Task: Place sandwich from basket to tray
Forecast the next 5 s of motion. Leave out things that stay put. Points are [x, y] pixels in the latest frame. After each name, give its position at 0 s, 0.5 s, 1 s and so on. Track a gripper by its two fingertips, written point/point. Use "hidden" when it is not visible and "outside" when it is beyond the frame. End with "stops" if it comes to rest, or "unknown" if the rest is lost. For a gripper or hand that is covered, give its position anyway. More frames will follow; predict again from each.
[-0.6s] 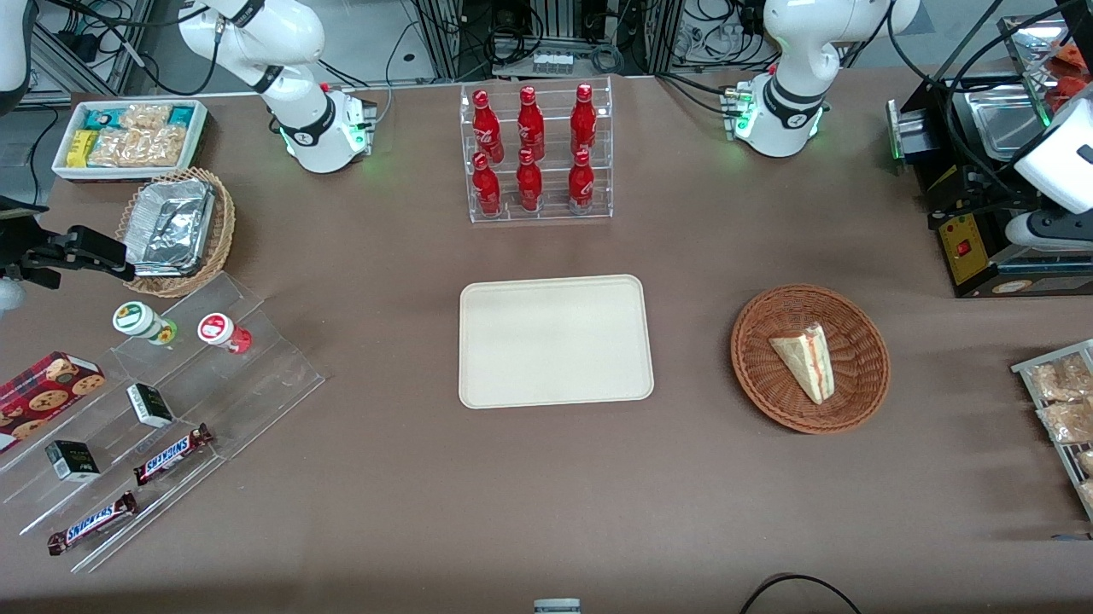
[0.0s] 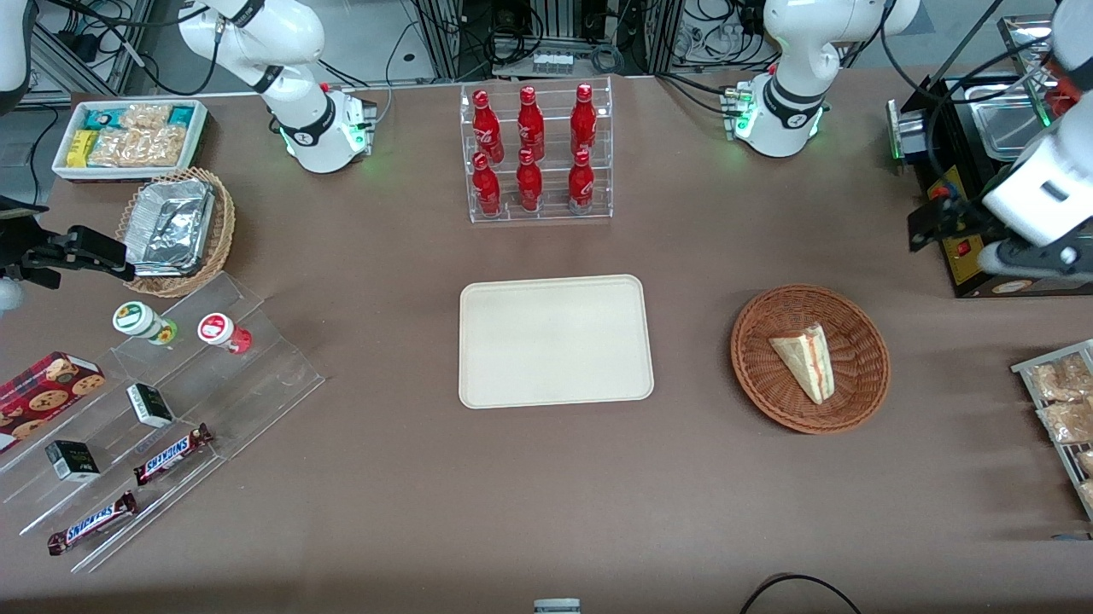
triangular sandwich: [806, 362] [806, 362] [806, 362] [806, 362] [806, 362] [807, 363] [804, 366] [751, 366] [641, 357] [578, 346] [557, 339]
gripper: [912, 249]/[985, 254] [853, 310]/[910, 301] [818, 339]/[862, 320] [797, 343]/[839, 325] [789, 342]/[830, 324] [794, 342]/[817, 332] [808, 344]/[818, 340] [760, 336]/[768, 334] [630, 328]/[638, 327] [571, 314]/[578, 314] [554, 313]/[561, 313]

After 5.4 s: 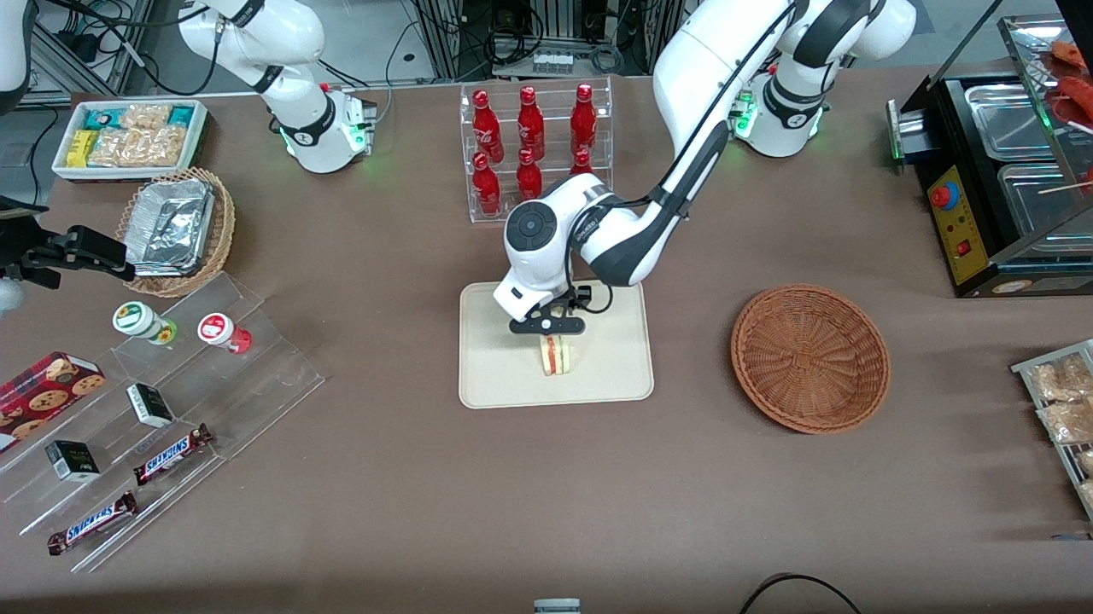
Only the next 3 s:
gripper: [545, 312]/[569, 312] [536, 318]/[583, 315] [596, 329]/[649, 312] [725, 316]/[783, 290] [835, 296]/[901, 279] [904, 242]/[972, 235] [911, 217]/[980, 215]

